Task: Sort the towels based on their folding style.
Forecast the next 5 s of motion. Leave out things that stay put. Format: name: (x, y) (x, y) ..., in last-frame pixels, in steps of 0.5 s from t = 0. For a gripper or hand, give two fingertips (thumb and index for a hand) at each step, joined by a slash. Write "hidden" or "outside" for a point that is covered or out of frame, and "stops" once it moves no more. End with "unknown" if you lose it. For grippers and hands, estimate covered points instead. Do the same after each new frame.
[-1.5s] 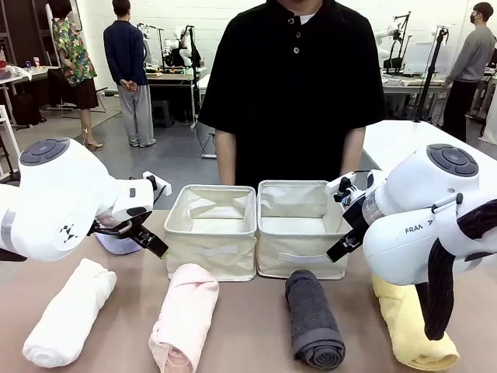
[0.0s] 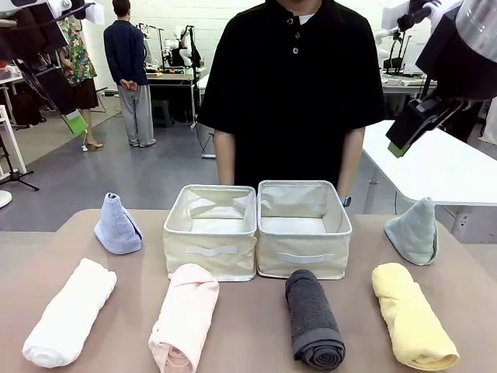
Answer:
white rolled towel: (71, 313) (71, 313) (71, 313) (71, 313) (71, 313) (71, 313) (125, 272) (192, 220) (267, 184) (297, 203) (297, 217)
hand on the left: outside outside outside outside outside (207, 176)/(198, 184) (215, 176)/(203, 192) (225, 176)/(209, 202) (264, 175)/(264, 200) (298, 196)/(315, 205) (296, 207)/(313, 215)
robot's left gripper: (80, 131)/(60, 110) (80, 135)/(60, 114) (60, 131)/(68, 124) outside outside outside outside outside outside (17, 153)/(21, 139) (94, 164)/(68, 155)
robot's right gripper: (440, 124)/(395, 151) (438, 137)/(394, 163) (455, 143)/(441, 147) outside outside outside stops

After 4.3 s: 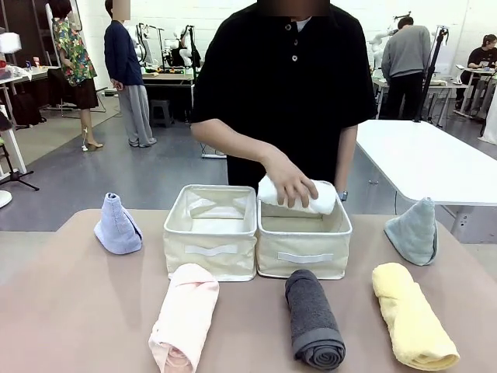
white rolled towel: (297, 194) (297, 217) stops
dark gray rolled towel: (314, 319) (314, 319) (314, 319) (314, 319) (314, 319) (312, 307) (307, 277) (303, 247) (300, 228) stops
blue triangle-folded towel: (117, 228) (117, 228) (117, 228) (117, 228) (117, 228) (117, 228) (117, 228) (117, 228) (109, 229) (65, 198) (27, 150)
hand on the left: (299, 189)/(317, 197) (296, 207)/(313, 215) outside outside outside outside outside outside outside outside outside
hand on the right: outside outside outside outside outside (305, 233)/(334, 264) (304, 209)/(319, 235) (303, 185)/(305, 205) (302, 170)/(296, 187) outside outside
robot's left gripper: outside/(6, 130) (62, 159)/(47, 148) (106, 170)/(77, 163) (104, 167)/(75, 159) (128, 195)/(89, 198) (131, 199)/(94, 202) (125, 207)/(102, 209) (120, 207)/(107, 208) (115, 209)/(110, 209) (33, 174)/(27, 172) outside

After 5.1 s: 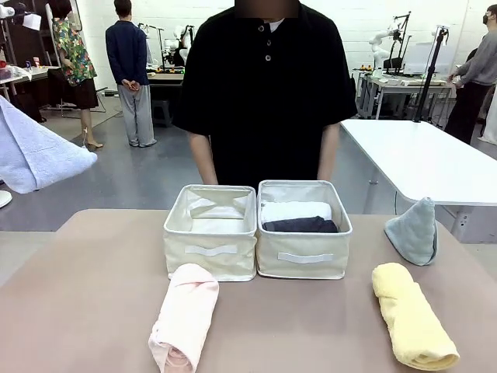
pink rolled towel: (184, 319) (184, 319) (184, 319) (182, 321) (186, 295) (248, 208) (295, 196) (301, 209) (299, 223) (299, 232) (298, 239)
blue triangle-folded towel: (33, 150) (28, 148) (71, 160) (28, 179) (3, 192) (24, 158) (99, 140) (126, 139) (139, 146) (185, 172) (198, 185)
hand on the left: outside (254, 161)/(254, 173) (224, 273)/(189, 291) (213, 291)/(176, 316) (213, 274)/(170, 293) (252, 189)/(234, 198) (291, 183)/(305, 189) (313, 204)/(329, 219) (322, 219)/(336, 233) (321, 222)/(332, 235) (311, 220)/(320, 229)
robot's left gripper: outside outside (46, 116)/(48, 114) outside outside outside (76, 96)/(79, 93) (105, 103)/(107, 100) (112, 106)/(115, 103) (170, 133)/(173, 131) (186, 149)/(189, 147)

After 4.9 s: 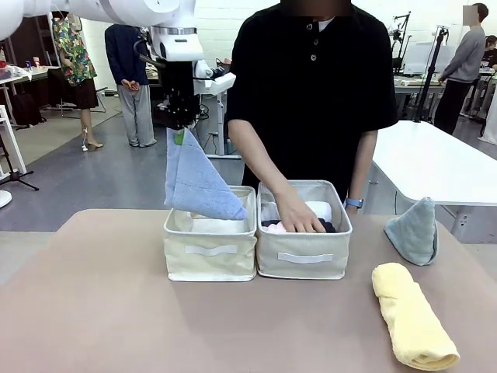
blue triangle-folded towel: (197, 182) (200, 197) (202, 212) (200, 224) (196, 229) (195, 231) (194, 229) stops
hand on the left: (315, 225)/(325, 235) (295, 198)/(301, 206) (276, 170)/(276, 177) (235, 189)/(231, 199) outside outside outside outside outside outside outside
hand on the right: outside outside outside outside outside outside outside outside (322, 192)/(328, 205) (337, 207)/(349, 220) (356, 225)/(374, 239)
robot's left gripper: (182, 144)/(185, 142) (192, 164)/(195, 163) (192, 183)/(195, 181) (189, 202)/(191, 200) (183, 215)/(185, 214) (180, 223)/(192, 213) (180, 225)/(193, 213) (180, 220)/(195, 207) (115, 145)/(131, 125) (65, 172)/(82, 152) (64, 173)/(81, 152)

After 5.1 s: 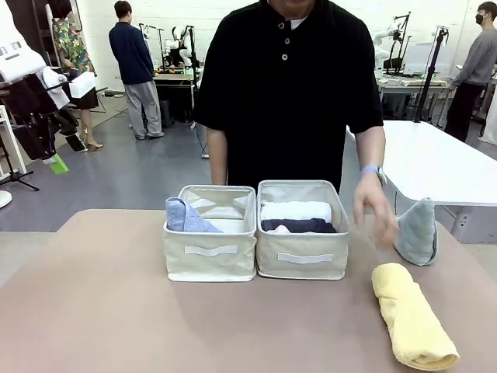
yellow rolled towel: (412, 318) (413, 319) (415, 317) (419, 283) (391, 218) (321, 171) (298, 182) (296, 196) (297, 202) stops
hand on the right: (360, 228)/(379, 242) (381, 308)/(420, 324) (390, 314)/(429, 331) (394, 276)/(436, 288) (371, 207)/(405, 209) (322, 154)/(326, 161) (303, 168)/(287, 173) (294, 185)/(273, 191) (289, 193)/(269, 205) (302, 180)/(300, 191) outside
robot's left gripper: (64, 173)/(81, 152) (64, 170)/(79, 150) (18, 138)/(30, 124) outside outside stops
robot's right gripper: outside outside outside outside outside outside (433, 199)/(425, 212) (431, 198)/(423, 210) (432, 198)/(418, 205) (430, 182)/(403, 185) (445, 189)/(413, 194)

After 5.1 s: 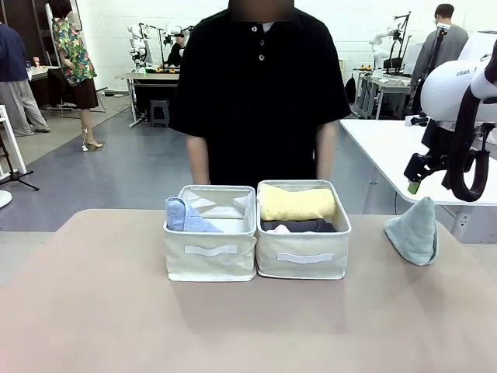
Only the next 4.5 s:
green triangle-folded towel: (415, 233) (415, 233) (415, 233) (415, 233) (414, 233) (416, 226) (428, 199) (449, 169) (444, 166) (339, 153)
robot's right gripper: (445, 188)/(413, 193) (445, 186)/(412, 191) (443, 216)/(408, 215) (429, 222)/(411, 221) (423, 220)/(416, 219) (423, 217)/(418, 217) (439, 173)/(432, 174) (462, 153)/(453, 154) (459, 147)/(450, 148) (357, 132)/(352, 136)

